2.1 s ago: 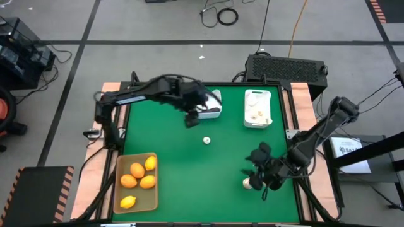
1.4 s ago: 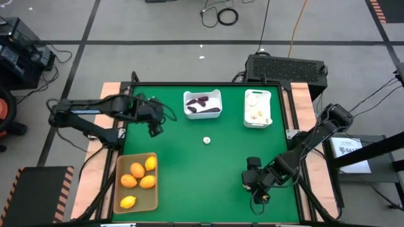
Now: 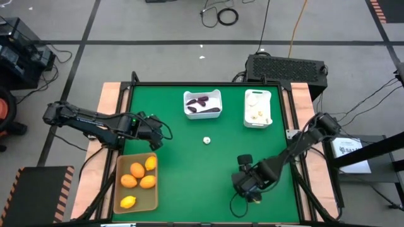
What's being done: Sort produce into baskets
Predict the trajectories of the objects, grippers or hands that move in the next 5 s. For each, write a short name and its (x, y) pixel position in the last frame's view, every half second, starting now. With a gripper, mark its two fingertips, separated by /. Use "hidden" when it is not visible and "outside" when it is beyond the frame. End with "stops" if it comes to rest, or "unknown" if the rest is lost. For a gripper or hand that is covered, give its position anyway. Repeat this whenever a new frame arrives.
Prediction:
robot's left gripper: (155, 126)/(160, 134) (159, 126)/(164, 135) (160, 126)/(165, 135) (159, 126)/(165, 135) (159, 126)/(165, 135) (159, 126)/(165, 135) (160, 126)/(165, 135) (162, 126)/(167, 135) stops
robot's right gripper: (243, 183)/(241, 176) (230, 156)/(228, 148) (242, 114)/(242, 107) (256, 102)/(259, 96) (258, 102)/(263, 94) (251, 107)/(257, 100) (221, 125)/(224, 115) (205, 139)/(209, 130) (204, 145)/(207, 137) (207, 141)/(208, 137) (226, 118)/(228, 114)

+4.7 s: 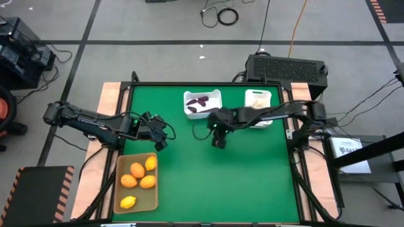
robot's left gripper: (163, 126)/(168, 134) (164, 126)/(169, 134) (165, 125)/(169, 134) (166, 125)/(171, 134) (167, 123)/(171, 133) (162, 120)/(165, 131) (162, 121)/(165, 132) (162, 118)/(166, 127) (153, 109)/(158, 117) (148, 109)/(152, 116) (151, 113)/(155, 120)
robot's right gripper: (213, 134)/(214, 129) (237, 108)/(240, 104) (252, 102)/(255, 98) (255, 108)/(261, 101) (245, 109)/(251, 103) (236, 112)/(240, 104) (243, 126)/(246, 117) (240, 129)/(242, 121) (242, 120)/(242, 120) (248, 118)/(248, 118) (249, 120)/(249, 120)

